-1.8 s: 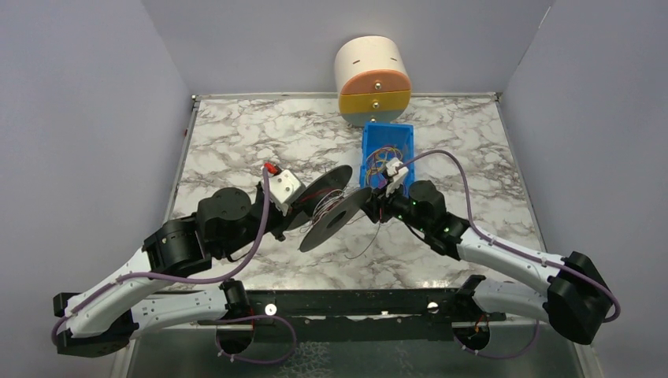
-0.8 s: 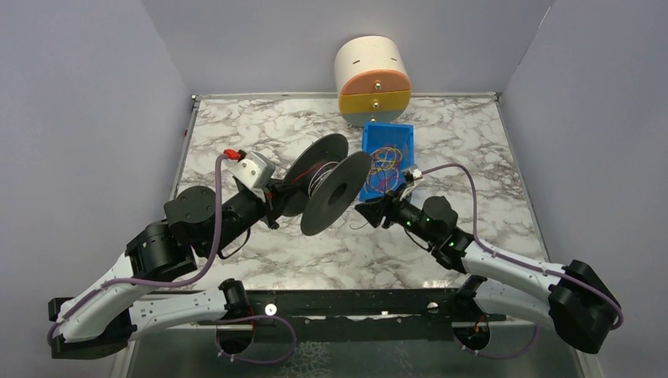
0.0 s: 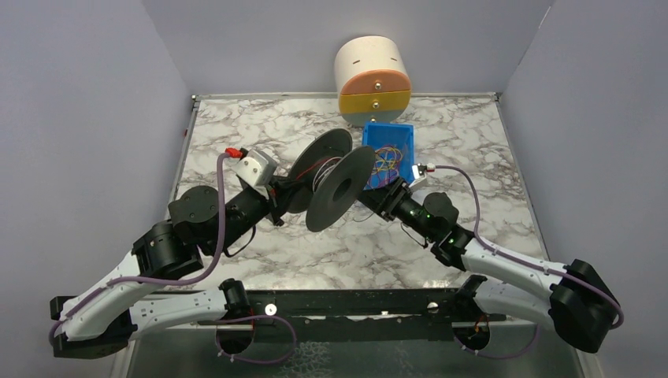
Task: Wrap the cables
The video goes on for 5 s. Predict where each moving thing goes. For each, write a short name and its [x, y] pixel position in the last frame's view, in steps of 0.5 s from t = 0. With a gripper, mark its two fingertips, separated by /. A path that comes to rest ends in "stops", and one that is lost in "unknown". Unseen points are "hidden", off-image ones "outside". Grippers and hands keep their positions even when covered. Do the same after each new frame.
black cable spool: [331, 180] [335, 178] [338, 178] [337, 171] [329, 157] [325, 158] [328, 172] [335, 192] [334, 215] [336, 234] [338, 245]
thin white cable: [333, 180] [336, 177] [339, 177] [338, 173] [332, 162] [330, 168] [332, 180] [337, 198] [340, 219] [340, 238] [342, 248]
robot's left gripper: [302, 180]/[302, 180] [306, 178]/[306, 178] [309, 178]/[309, 178] [311, 174]/[311, 174] [307, 163]/[307, 163] [306, 165]/[306, 165] [309, 179]/[309, 179] [318, 194]/[318, 194] [321, 211]/[321, 211] [319, 227]/[319, 227] [320, 236]/[320, 236]
robot's right gripper: [355, 191]/[361, 196] [352, 192]/[356, 199] [351, 192]/[354, 197] [348, 202]/[348, 202] [336, 235]/[336, 235] [317, 251]/[317, 251] [318, 246]/[318, 246] [333, 229]/[333, 229] [348, 198]/[348, 198] [356, 213]/[356, 213] [364, 218]/[364, 218]

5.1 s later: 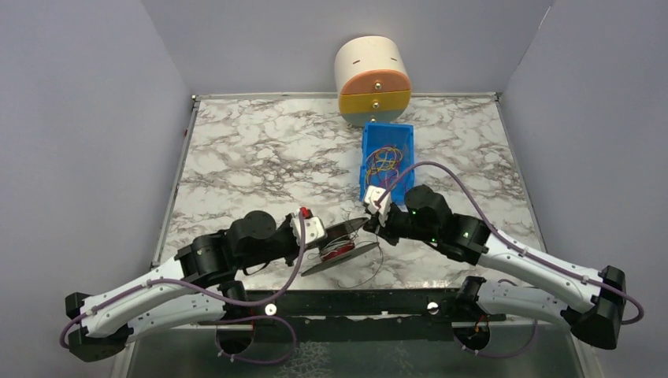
black cable spool: [338, 247] [341, 261] [350, 257] [350, 249] [350, 245] [346, 242] [347, 239] [350, 235] [352, 230] [352, 226] [350, 223]
thin white cable: [342, 250] [345, 260] [352, 256] [353, 248] [353, 245] [349, 242] [349, 239] [352, 235] [354, 230] [354, 226] [352, 222]
robot's left gripper: [321, 238]/[321, 238] [322, 250]/[322, 250] [327, 245]/[327, 245] [332, 232]/[332, 232] [330, 228]/[330, 228] [324, 226]/[324, 226] [323, 222]/[323, 222] [326, 218]/[326, 218] [328, 211]/[328, 211] stops
robot's right gripper: [364, 225]/[364, 225] [367, 252]/[367, 252] [364, 258]/[364, 258] [360, 247]/[360, 245] [361, 242]/[361, 239] [362, 240]/[362, 240] [357, 243]/[357, 243] [352, 245]/[352, 245] [345, 248]/[345, 248] [343, 243]/[343, 240] [350, 242]/[352, 232]

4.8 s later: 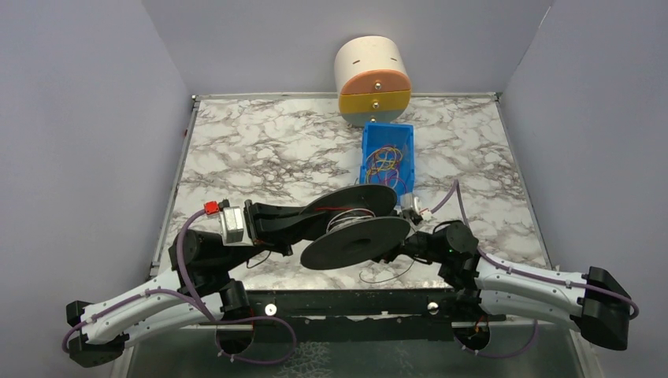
black cable spool: [353, 227] [345, 218] [333, 204] [316, 184] [294, 175] [269, 175] [258, 176] [281, 178] [287, 180] stops
thin white cable: [355, 226] [347, 217] [337, 203] [322, 185] [299, 178] [273, 178] [260, 179] [282, 181] [288, 183] stops
robot's left gripper: [326, 207]/[326, 207] [317, 201]/[317, 201] [308, 192]/[308, 192] [299, 171]/[299, 171] [277, 160]/[277, 160] [252, 155]/[252, 155] [277, 158]/[277, 158] [297, 164]/[297, 164] [303, 167]/[303, 167] [305, 165]/[309, 169] [303, 166]/[313, 178]
robot's right gripper: [346, 243]/[347, 235] [359, 242]/[362, 228] [371, 233]/[379, 221] [378, 224]/[390, 216] [379, 224]/[392, 217] [379, 222]/[393, 216] [379, 222]/[392, 217] [378, 223]/[391, 218] [379, 226]/[392, 221] stops

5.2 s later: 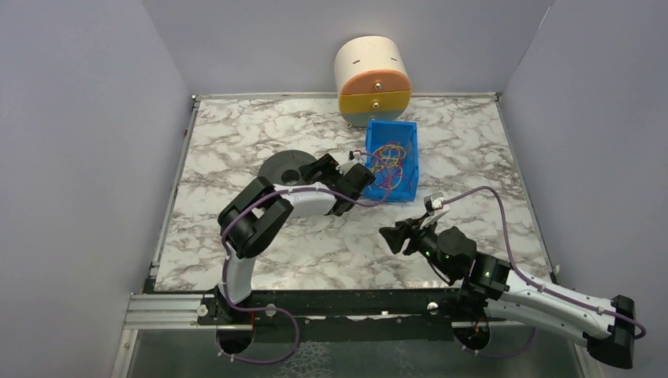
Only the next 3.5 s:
robot's left gripper: [302, 168]/[316, 181] [305, 180]/[326, 194] [313, 173]/[340, 186] [315, 157]/[345, 173] [287, 151]/[317, 157] [276, 158]/[306, 162] [260, 167]/[292, 169] [260, 162]/[292, 165]
robot's right gripper: [381, 228]/[395, 222] [389, 219]/[404, 214] [389, 214]/[407, 209] [379, 205]/[405, 195] [382, 176]/[410, 169] [397, 163]/[427, 166] [415, 172]/[446, 177] [420, 179]/[452, 180]

